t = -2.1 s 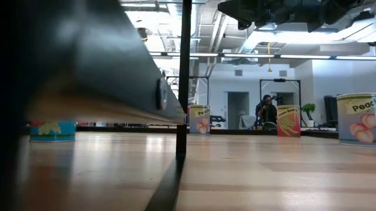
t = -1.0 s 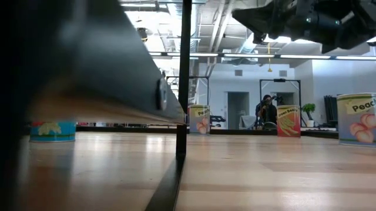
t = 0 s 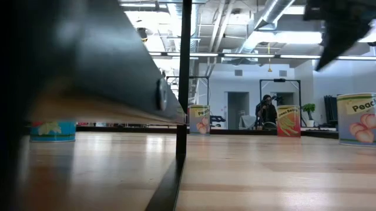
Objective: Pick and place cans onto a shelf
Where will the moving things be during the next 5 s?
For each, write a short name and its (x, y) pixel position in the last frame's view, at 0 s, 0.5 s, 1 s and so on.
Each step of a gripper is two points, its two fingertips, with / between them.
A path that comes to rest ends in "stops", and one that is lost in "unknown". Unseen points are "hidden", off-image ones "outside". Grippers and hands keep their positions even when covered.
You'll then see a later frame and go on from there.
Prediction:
purple peaches can: (361, 120) (360, 120) (331, 105) (260, 67) (189, 29) (144, 7) (136, 11) (129, 20) (125, 38) (122, 42) (122, 45)
robot's right gripper: (314, 70)/(314, 70) (359, 94)/(361, 91) (348, 105)/(348, 102) (293, 56)/(293, 57) outside outside outside outside (132, 2)/(131, 3) outside/(125, 2) outside

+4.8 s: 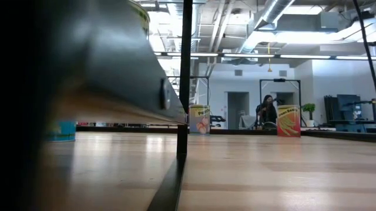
red green beans can: (288, 121) (288, 121) (288, 121) (288, 121) (288, 121) (288, 121) (280, 115) (251, 102) (180, 98) (145, 110) (137, 115)
robot's left gripper: (132, 41)/(132, 41) (130, 43)/(130, 43) (130, 41)/(130, 41) (109, 46)/(109, 46) (103, 49)/(103, 49) (101, 55)/(101, 55) (101, 55)/(101, 55) (101, 55)/(101, 55) (101, 55)/(101, 55) (101, 55)/(101, 55) (105, 49)/(105, 49)
robot's right gripper: outside outside outside (227, 45)/(227, 45) (269, 83)/(270, 83) (285, 106)/(290, 103) (288, 112)/(289, 111) (251, 80)/(251, 80) (174, 66)/(175, 66) (141, 83)/(141, 83) (129, 76)/(132, 76)

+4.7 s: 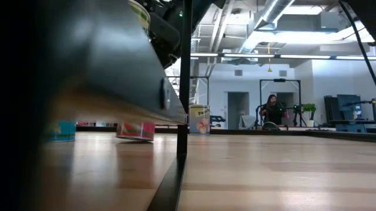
robot's left gripper: (101, 54)/(101, 54) (109, 43)/(109, 43) (135, 53)/(135, 53) (141, 83)/(139, 83) (140, 91)/(138, 92) (139, 46)/(139, 46) outside outside outside outside outside
robot's right gripper: (138, 83)/(139, 83) (138, 49)/(140, 50) (186, 34)/(186, 34) (209, 10)/(209, 10) (208, 7)/(208, 8) (209, 6)/(209, 6) (209, 6)/(209, 6) (210, 1)/(210, 1) outside outside outside

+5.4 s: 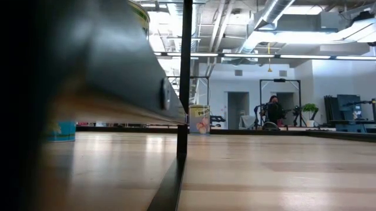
robot's left gripper: outside outside outside outside outside outside (138, 23)/(138, 23) (138, 31)/(138, 31) (137, 34)/(137, 34) (141, 39)/(141, 39) (141, 37)/(141, 37)
robot's right gripper: outside outside outside outside outside (221, 32)/(221, 32) (212, 80)/(214, 80) (204, 106)/(204, 103) (204, 105)/(204, 104) (214, 54)/(214, 54) outside

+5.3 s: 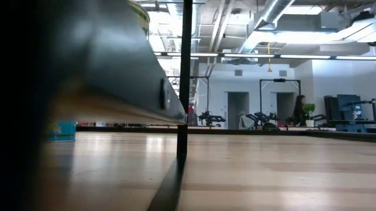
robot's left gripper: (141, 37)/(141, 37) (141, 39)/(141, 39) (141, 40)/(141, 40) (141, 41)/(141, 41) (140, 43)/(140, 43) (139, 48)/(139, 48) (139, 48)/(139, 48) (134, 34)/(134, 34) (130, 28)/(130, 28) (132, 30)/(132, 30) (131, 32)/(131, 32)

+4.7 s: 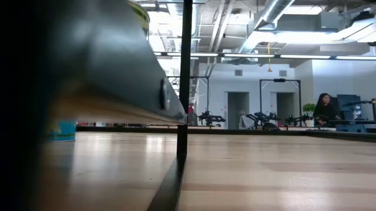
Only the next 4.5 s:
red corn can: hidden hidden hidden hidden hidden (190, 89) (174, 101) (158, 113) (151, 117) (151, 117)
robot's left gripper: (132, 30)/(132, 30) (130, 34)/(130, 34) (130, 35)/(130, 35) (130, 36)/(130, 36) (130, 36)/(130, 36) (132, 37)/(132, 37) (133, 40)/(133, 40) (134, 47)/(134, 47) (134, 44)/(134, 44) (148, 53)/(148, 53)
robot's right gripper: outside outside outside outside (275, 72)/(275, 72) (200, 67)/(200, 67) (175, 84)/(175, 84) (165, 84)/(164, 84) (168, 54)/(167, 54) (197, 35)/(197, 35)

